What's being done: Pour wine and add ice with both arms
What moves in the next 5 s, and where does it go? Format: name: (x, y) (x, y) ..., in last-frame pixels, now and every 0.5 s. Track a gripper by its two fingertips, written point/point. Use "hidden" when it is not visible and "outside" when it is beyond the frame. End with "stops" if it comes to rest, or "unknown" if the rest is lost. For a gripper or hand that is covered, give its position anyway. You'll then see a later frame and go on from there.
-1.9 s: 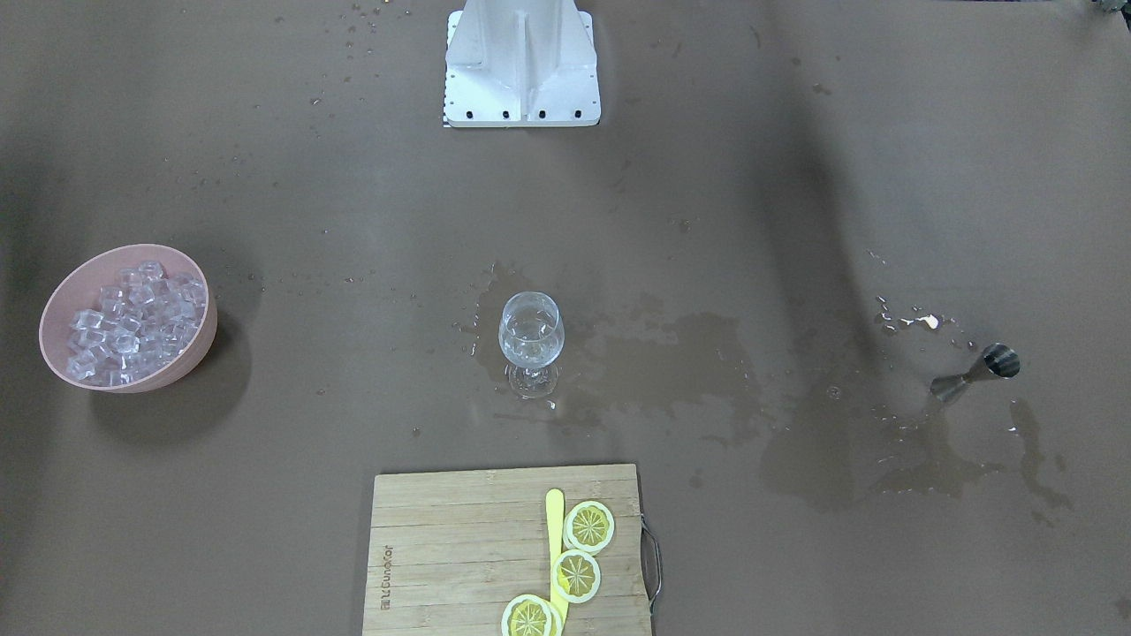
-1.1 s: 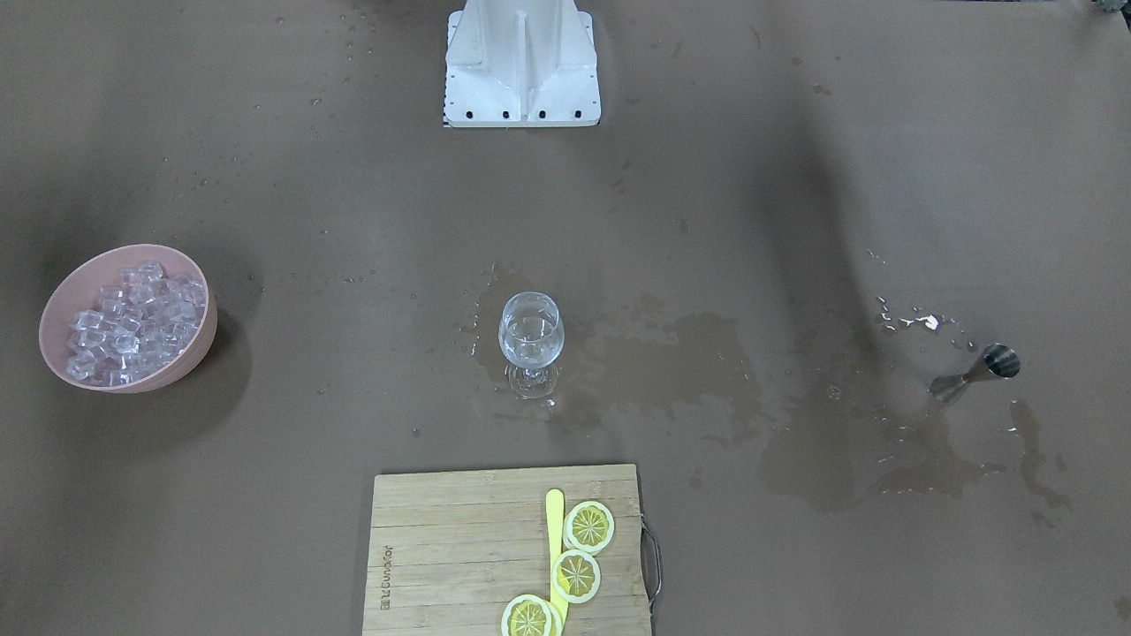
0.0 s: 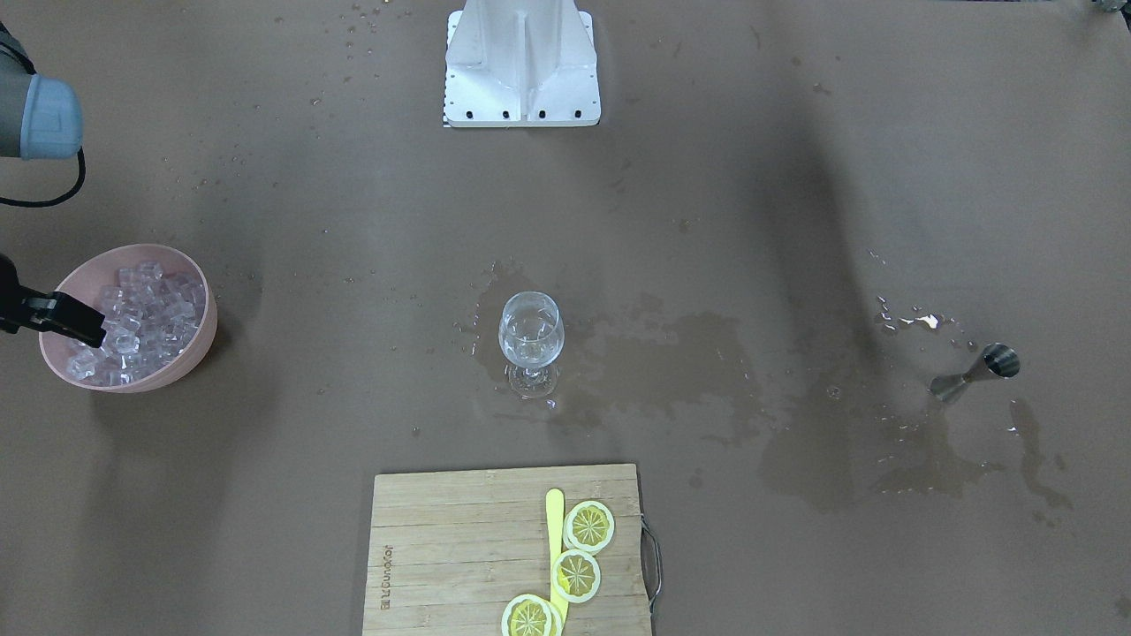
clear ice cube: (124, 341) (124, 341) (124, 341) (124, 341) (124, 341) (124, 341) (124, 341) (123, 339) (120, 334) (105, 338) (90, 343)
robot's left gripper: outside outside outside/(1091, 284) (1076, 329)/(1020, 318) (1026, 343)/(970, 331) (1016, 355)/(958, 344) (1031, 375)/(969, 368) (1009, 377)/(947, 370) (991, 372)/(930, 366) (997, 374)/(934, 368) (1006, 376)/(943, 374)
robot's right gripper: (93, 338)/(16, 326) (107, 327)/(34, 314) (139, 319)/(74, 306) (139, 315)/(75, 301) (142, 311)/(83, 298) (145, 311)/(91, 299) (136, 314)/(95, 305) (133, 317)/(100, 309) (126, 322)/(108, 317) (120, 326)/(103, 321) (103, 336)/(85, 331)

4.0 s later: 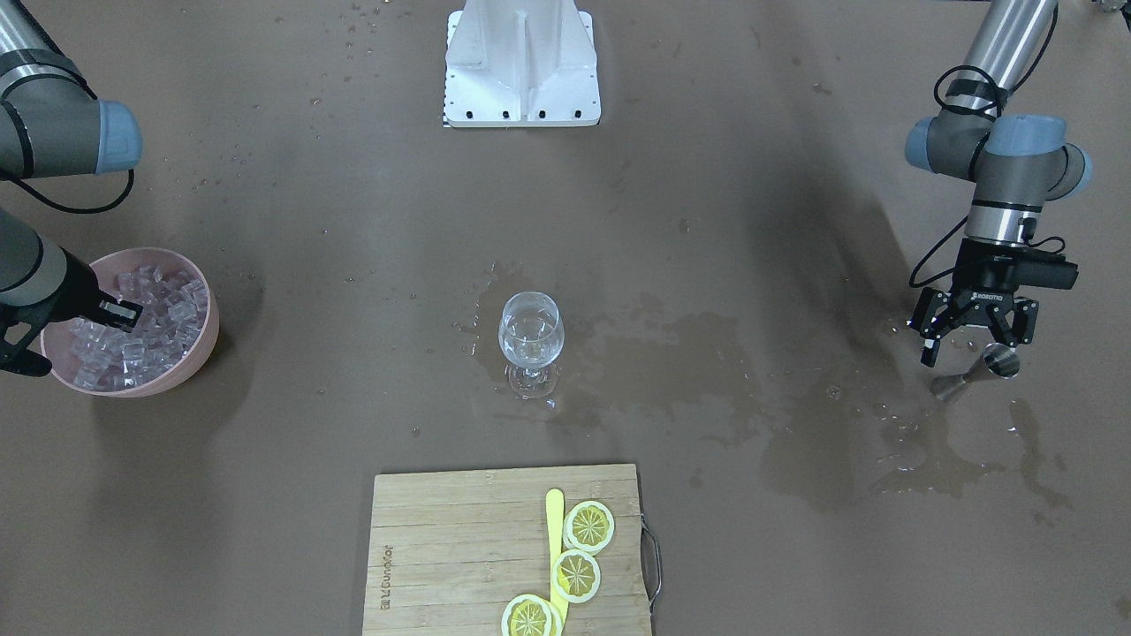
clear ice cube: (120, 334) (105, 339) (90, 343) (75, 348) (29, 355) hidden hidden hidden hidden hidden hidden
robot's left gripper: (991, 372)/(929, 366) (997, 374)/(934, 368) (1006, 376)/(943, 374) (994, 374)/(932, 371) (986, 377)/(926, 374) (983, 379)/(929, 376) (978, 381)/(932, 378) (974, 382)/(933, 379) (973, 382)/(933, 379) (980, 383)/(940, 381) (991, 385)/(950, 384)
robot's right gripper: (126, 322)/(108, 317) (120, 326)/(102, 322) (102, 336)/(84, 331) (77, 348)/(58, 343) (37, 360)/(17, 354) (2, 353)/outside outside (4, 343)/outside outside stops

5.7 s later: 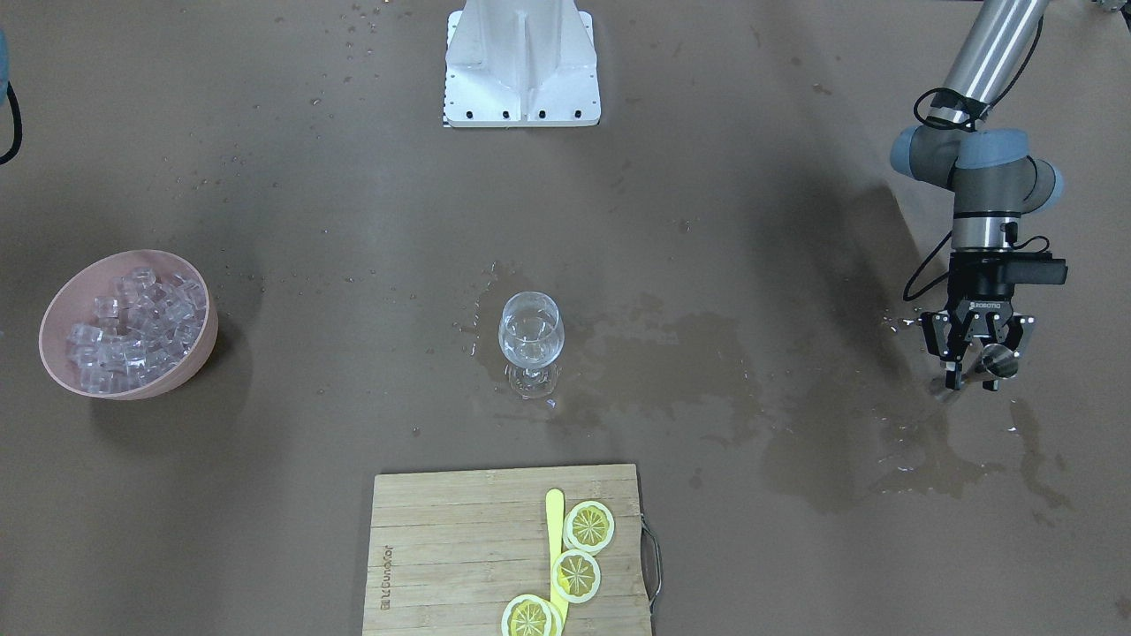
steel jigger: (975, 373) (975, 373) (974, 374) (972, 377) (962, 387) (942, 396) (894, 402) (805, 372) (711, 338) (631, 310) (623, 313)
robot's left gripper: (990, 390)/(953, 389) (985, 393)/(955, 393) (979, 397)/(955, 396) (977, 397)/(961, 397) (971, 401)/(957, 400) (943, 425)/(928, 424) (889, 432)/(873, 429) (753, 397)/(737, 392) (677, 368)/(661, 362) (623, 339)/(606, 333) (600, 327)/(585, 321)

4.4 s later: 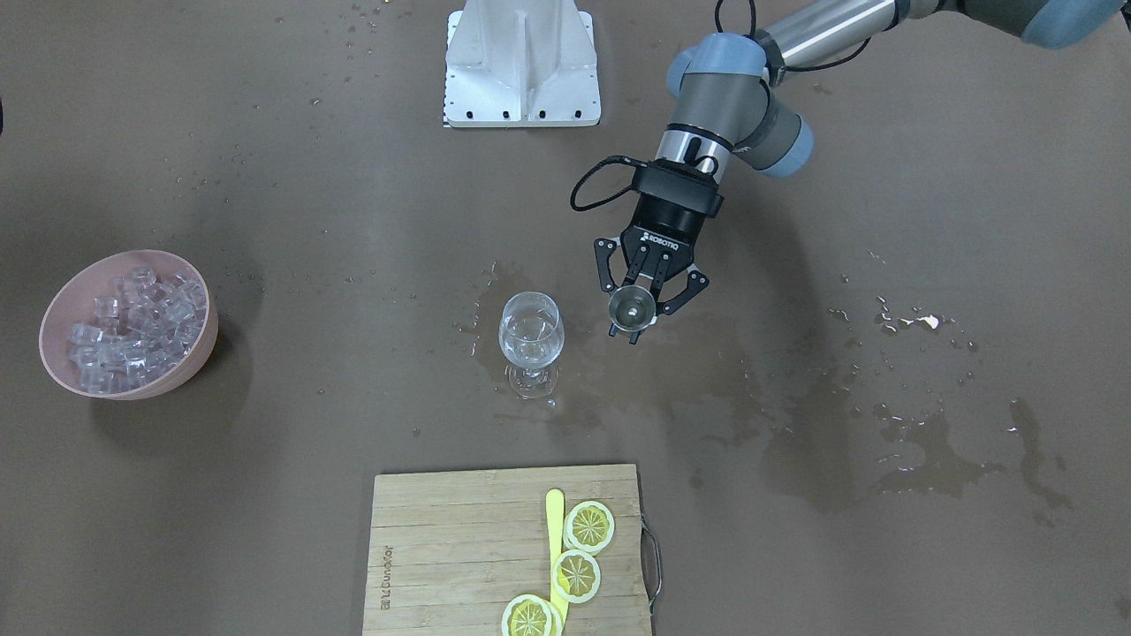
steel jigger: (633, 309) (625, 312) (616, 315) (608, 318) (608, 319) (599, 314) (597, 312) (597, 311) (600, 313) stops
clear ice cube: hidden hidden hidden hidden hidden (19, 343) (57, 339) (106, 333) (156, 326) (198, 324) (228, 329)
robot's left gripper: (631, 345)/(615, 339) (603, 327)/(587, 321) (601, 333)/(586, 328) (616, 351)/(601, 346) (622, 359)/(609, 354) (611, 348)/(599, 344) (603, 341)/(592, 338) (605, 342)/(596, 340) (609, 345)/(601, 343) stops
robot's right gripper: outside outside outside outside outside (14, 339)/outside (71, 335)/(48, 333) (118, 331)/(95, 329) (170, 324)/(146, 325) (225, 312)/(201, 313) (258, 311)/(234, 313)

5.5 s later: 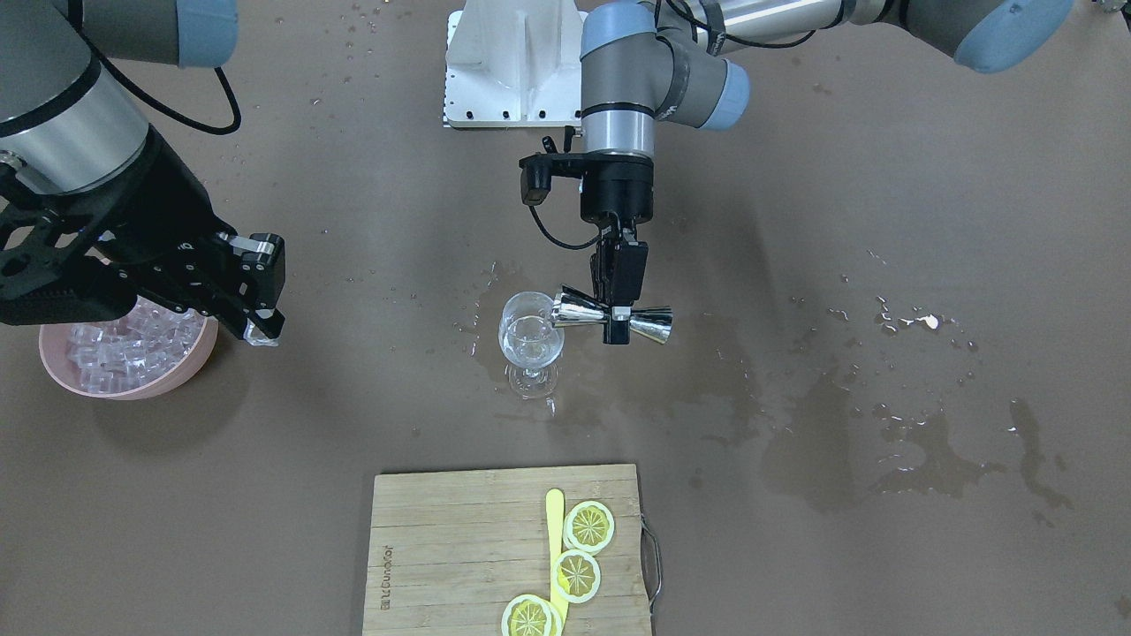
steel jigger: (611, 316) (606, 311) (600, 305) (616, 304) (653, 307) (691, 312) (766, 339) (855, 338) (944, 336) (962, 339) (978, 343)
clear ice cube: (260, 334) (271, 352) (283, 369) (313, 372) (362, 360) (412, 347) (505, 322) hidden hidden hidden hidden
robot's left gripper: (619, 346)/(615, 346) (617, 341)/(614, 341) (612, 336)/(609, 337) (596, 319)/(594, 321) (622, 318)/(615, 318) (697, 344)/(683, 341) (776, 371)/(760, 366) (846, 377)/(830, 371) (935, 365)/(919, 360) (967, 365)/(951, 360) (977, 364)/(961, 359)
robot's right gripper: (275, 328)/(251, 329) (286, 358)/(261, 358) (290, 364)/(265, 364) (320, 380)/(295, 379) (349, 368)/(324, 366) (418, 346)/(394, 344) (494, 326)/(470, 325) (530, 311)/(508, 311) (528, 309)/(507, 309) (532, 306)/(511, 306) (543, 306)/(498, 306)

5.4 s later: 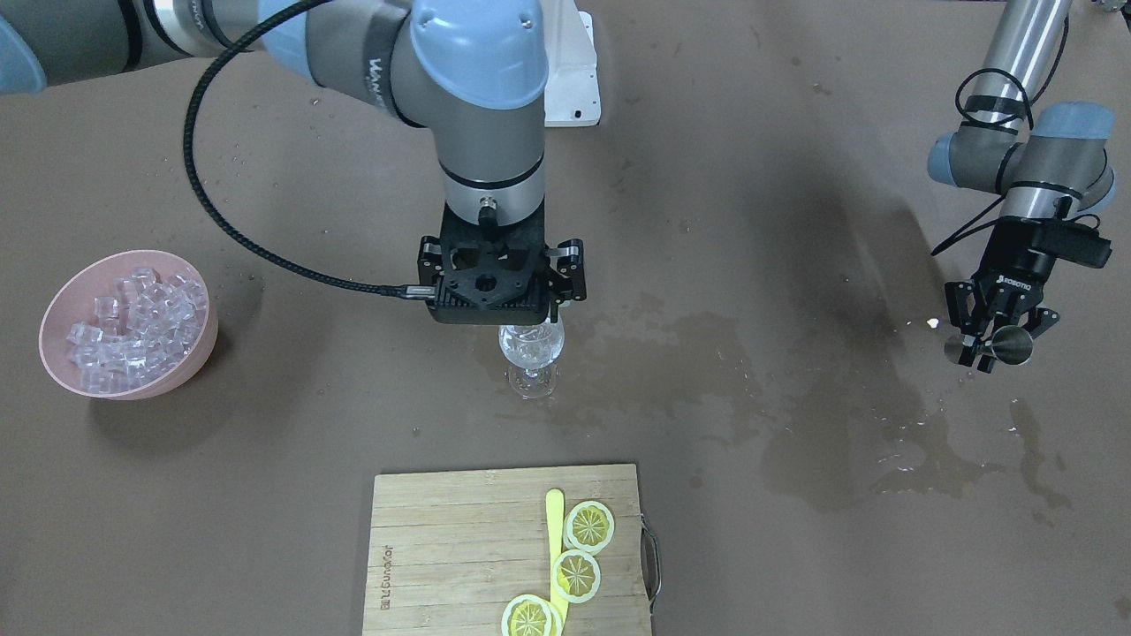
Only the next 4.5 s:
steel jigger: (991, 346) (986, 357) (980, 367) (976, 372) (973, 375) (972, 376) (972, 376) (968, 381) (961, 389) (955, 397)
robot's left gripper: (981, 371)/(965, 366) (982, 380)/(967, 375) (974, 389)/(958, 385) (964, 397)/(949, 393) (963, 398)/(948, 393) (963, 398)/(947, 394) (963, 399)/(947, 394) (965, 399)/(945, 393) stops
robot's right gripper: (547, 310)/(463, 310) (370, 345)/(276, 349) (105, 353)/outside outside outside outside stops

